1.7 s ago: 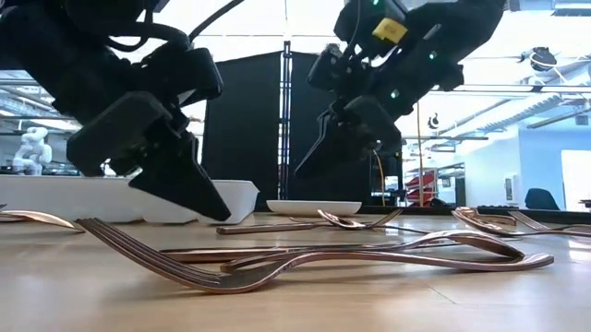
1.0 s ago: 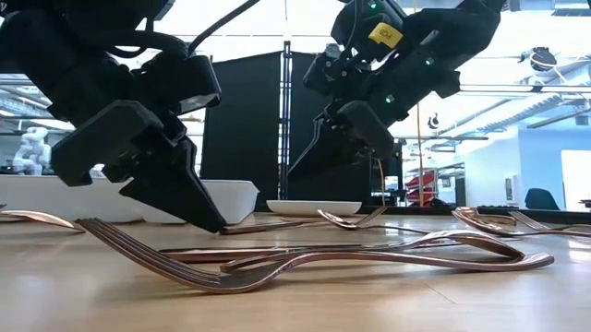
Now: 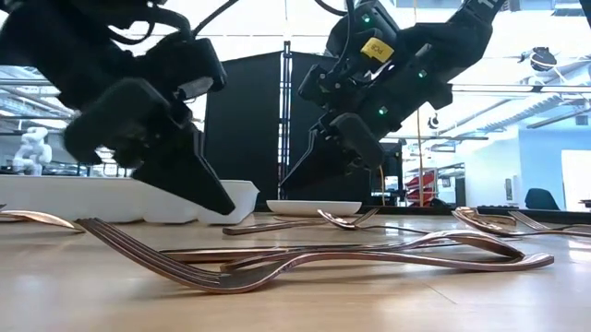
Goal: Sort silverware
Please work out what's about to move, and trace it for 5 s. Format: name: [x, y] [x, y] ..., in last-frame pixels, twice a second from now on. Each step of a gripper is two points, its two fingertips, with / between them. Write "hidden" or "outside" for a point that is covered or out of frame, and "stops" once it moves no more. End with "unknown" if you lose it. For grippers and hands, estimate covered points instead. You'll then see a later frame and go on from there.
copper knife: [276, 226] [276, 226] [275, 226] [264, 229] [253, 232] [250, 232] stops
robot's left gripper: [229, 209]/[229, 209] [241, 207]/[241, 207] [232, 233]/[232, 233] [203, 248]/[203, 248] [166, 272]/[166, 272] [138, 284]/[138, 284] [141, 255]/[141, 255] [179, 197]/[179, 197] [186, 221]/[186, 221] [181, 226]/[181, 226] [180, 233]/[180, 233]
robot's right gripper: [284, 185]/[284, 185] [285, 187]/[285, 187] [288, 190]/[288, 190] [288, 190]/[288, 190] [288, 190]/[288, 190] [285, 186]/[285, 186] [270, 165]/[270, 165] [256, 163]/[255, 162] [261, 167]/[255, 168] [260, 186]/[253, 186] [258, 184]/[251, 183]

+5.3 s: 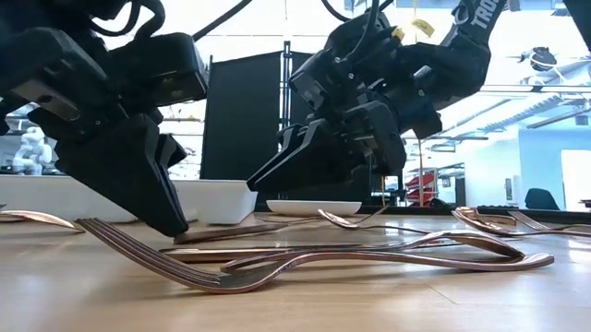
copper knife: [248, 231] [250, 232] [250, 232] [251, 232] [252, 232] [252, 232] [247, 233] [242, 234] [235, 235] [228, 235] [225, 236]
robot's left gripper: [162, 246]/[162, 246] [143, 230]/[143, 230] [188, 210]/[188, 210] [190, 225]/[190, 225] [190, 226]/[190, 226] [187, 238]/[187, 238] [161, 249]/[161, 249] [117, 266]/[117, 266] [79, 279]/[79, 279] stops
robot's right gripper: [257, 184]/[251, 183] [263, 194]/[256, 192] [261, 192]/[255, 190] [261, 192]/[255, 191] [261, 192]/[255, 191] [261, 192]/[255, 191] [255, 180]/[249, 179] [256, 174]/[248, 173] [254, 167]/[244, 165] [221, 211]/[213, 207] [250, 250]/[238, 243]

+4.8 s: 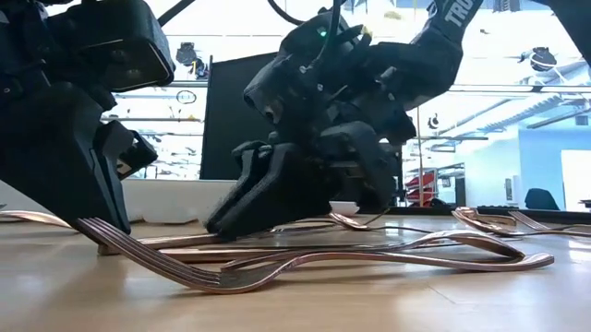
copper knife: [224, 236] [226, 236] [231, 238] [229, 237] [220, 231] [229, 234] [238, 236] [247, 238] [243, 237] [239, 235] [235, 235]
robot's left gripper: [72, 283]/[72, 283] [78, 280]/[78, 280] [140, 203]/[127, 203] [177, 200]/[158, 199] [184, 240]/[170, 246] [183, 241]/[170, 249] [182, 244]/[178, 247] [185, 242]/[184, 243] [186, 236]/[184, 237] [202, 177]/[200, 177] [211, 176]/[204, 174]
robot's right gripper: [231, 243]/[221, 237] [255, 255]/[243, 249] [253, 254]/[251, 253] [228, 230]/[226, 229] [216, 217]/[215, 217] [214, 213]/[213, 213] [215, 213]/[214, 212] [225, 180]/[224, 180] [253, 203]/[243, 206] [252, 255]/[248, 250] [265, 277]/[265, 276]

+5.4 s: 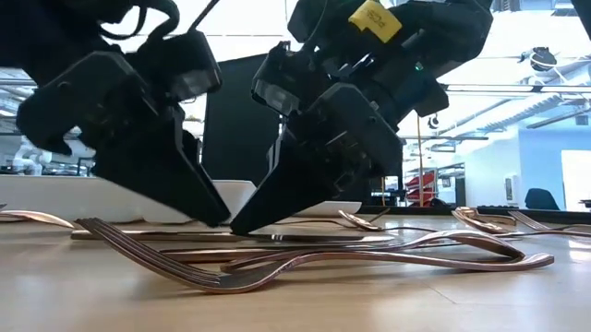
robot's left gripper: [224, 220]/[217, 223] [221, 240]/[214, 245] [226, 244]/[226, 244] [228, 239]/[228, 239] [243, 191]/[243, 191] [136, 200]/[136, 200] [109, 208]/[109, 208] [107, 222]/[107, 222] [105, 223]/[105, 223] [102, 232]/[102, 232] [98, 236]/[98, 236]
robot's right gripper: [243, 231]/[243, 231] [223, 182]/[223, 182] [274, 178]/[274, 178] [306, 205]/[306, 205] [310, 201]/[310, 201] [265, 153]/[265, 153] [238, 161]/[239, 163] [229, 172]/[231, 174] [226, 180]/[229, 182] [232, 229]/[235, 227] [240, 240]/[242, 237]

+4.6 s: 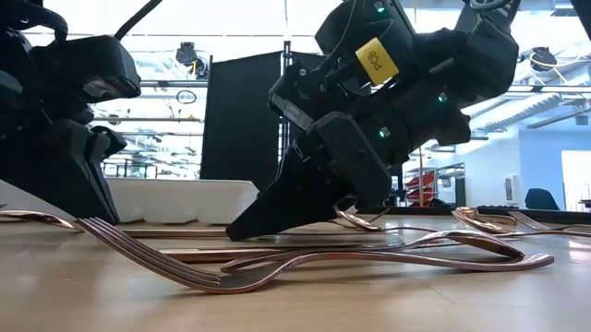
copper knife: [238, 234] [238, 234] [239, 234] [239, 233] [234, 223] [228, 213] [215, 197] [207, 178] [216, 149] [224, 120] [133, 117]
robot's left gripper: [101, 233]/[101, 233] [94, 241]/[94, 241] [88, 250]/[88, 250] [100, 240]/[98, 240] [164, 202]/[146, 202] [197, 197]/[182, 191] [195, 201]/[178, 193] [203, 200]/[197, 196] [200, 199]/[198, 198] [199, 128]/[199, 126] [149, 131]/[152, 129]
robot's right gripper: [235, 233]/[238, 231] [242, 242]/[244, 239] [250, 253]/[252, 249] [259, 260]/[259, 259] [249, 242]/[250, 242] [227, 208]/[227, 208] [200, 169]/[201, 170] [206, 179]/[207, 179] [204, 169]/[207, 170] [252, 58]/[253, 65] [282, 75]/[281, 80]

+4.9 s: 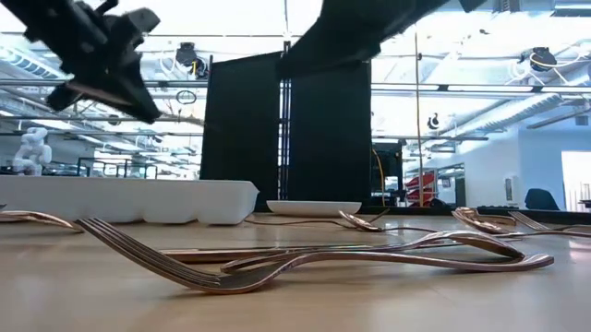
copper knife: [139, 109] [109, 150] hidden hidden hidden hidden hidden hidden hidden hidden hidden
robot's left gripper: [156, 120]/[158, 118] [132, 165]/[136, 164] [130, 180]/[141, 177] [140, 175]/[154, 173] [199, 119]/[204, 113] [235, 112]/[235, 103] [260, 101]/[248, 82] [220, 125]/[201, 106] [195, 195]/[171, 186] [176, 226]/[175, 226] [161, 230]/[159, 230]
robot's right gripper: [279, 70]/[279, 75] [280, 73]/[280, 78] [279, 71]/[278, 76] [279, 72]/[279, 77] [309, 103]/[307, 109] [405, 105]/[392, 122] [355, 109]/[343, 122] [334, 198]/[320, 200] [333, 207]/[320, 207] [329, 203]/[317, 204] [327, 211]/[315, 210]

